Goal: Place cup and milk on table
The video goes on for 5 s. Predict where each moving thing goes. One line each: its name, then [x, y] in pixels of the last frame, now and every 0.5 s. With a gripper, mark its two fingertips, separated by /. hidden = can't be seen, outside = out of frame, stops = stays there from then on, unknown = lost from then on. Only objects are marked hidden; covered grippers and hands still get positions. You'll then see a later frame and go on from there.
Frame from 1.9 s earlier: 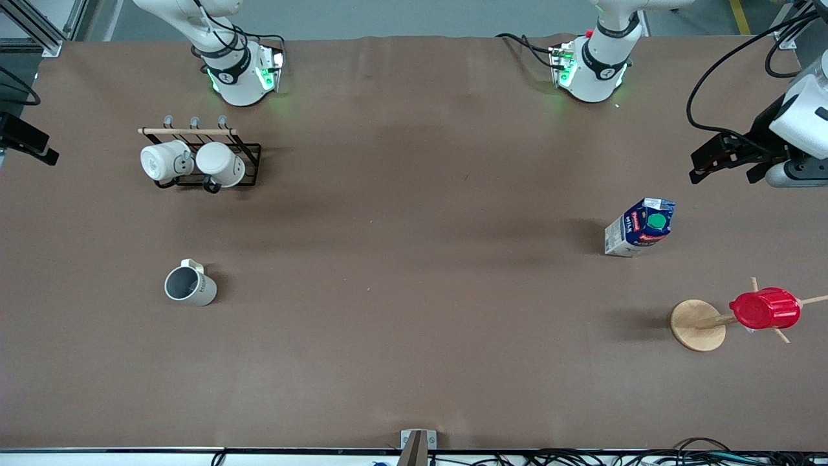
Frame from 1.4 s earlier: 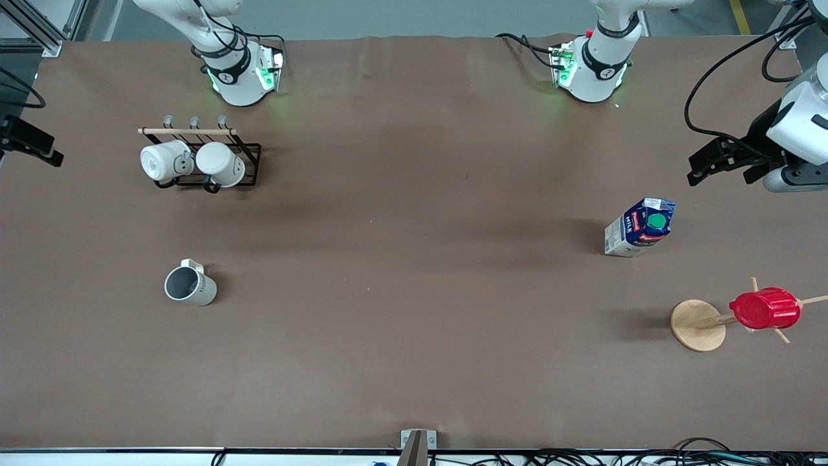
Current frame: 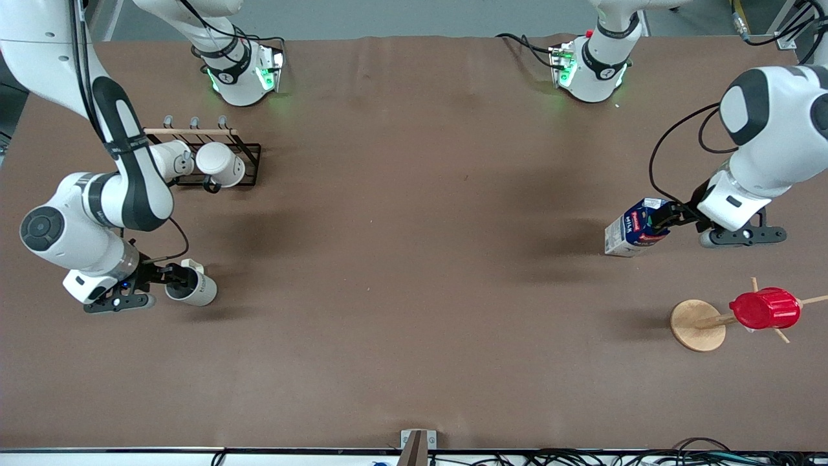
grey mug: [190, 283] [191, 283] [214, 279] [236, 275] [286, 263] [353, 250] [383, 248] [389, 248] stops
blue and white milk carton: [639, 228] [639, 228] [639, 228] [639, 228] [641, 227] [628, 233] [579, 243] [519, 244] [459, 246] [437, 242] [438, 239]
robot's left gripper: [656, 230]/[697, 228] [640, 231]/[679, 230] [636, 229]/[673, 228] [636, 228]/[671, 226] [644, 228]/[662, 227] [649, 230]/[668, 231] [566, 245]/[585, 246] [484, 242]/[502, 243] [452, 241]/[470, 242] [429, 238]/[447, 239] [430, 238]/[448, 237]
robot's right gripper: [148, 288]/[184, 283] [162, 291]/[186, 287] [174, 290]/[176, 289] [181, 284]/[182, 284] [278, 264]/[280, 264] [341, 250]/[343, 250] [376, 250]/[378, 250] [376, 246]/[390, 247] [311, 244]/[350, 253] [142, 239]/[187, 256] [34, 170]/[84, 179]

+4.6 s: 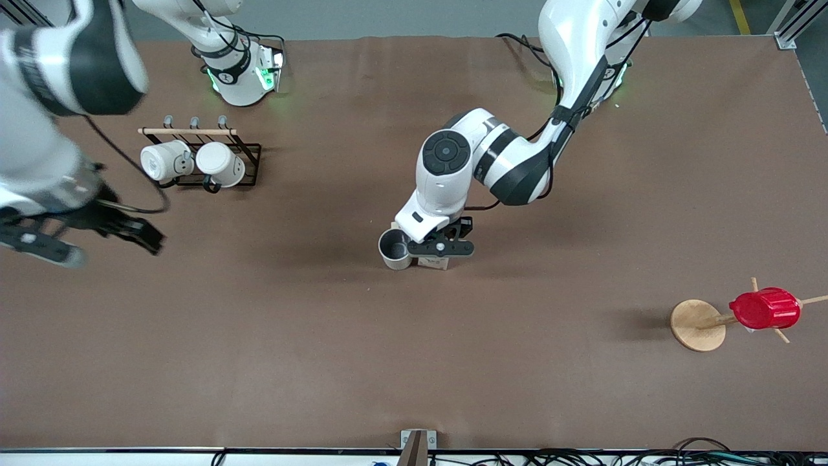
robot's left gripper: [428, 238]/[445, 238] [432, 237]/[449, 236] [429, 238]/[455, 237] [457, 242]/[501, 235] [529, 243]/[575, 235] [563, 252]/[610, 246] [604, 246]/[653, 241] [647, 220]/[696, 220] [658, 203]/[708, 202] [675, 200]/[726, 198] [676, 194]/[727, 191]
robot's right gripper: [110, 234]/[156, 250] [25, 158]/[77, 166] [33, 156]/[86, 160] stops

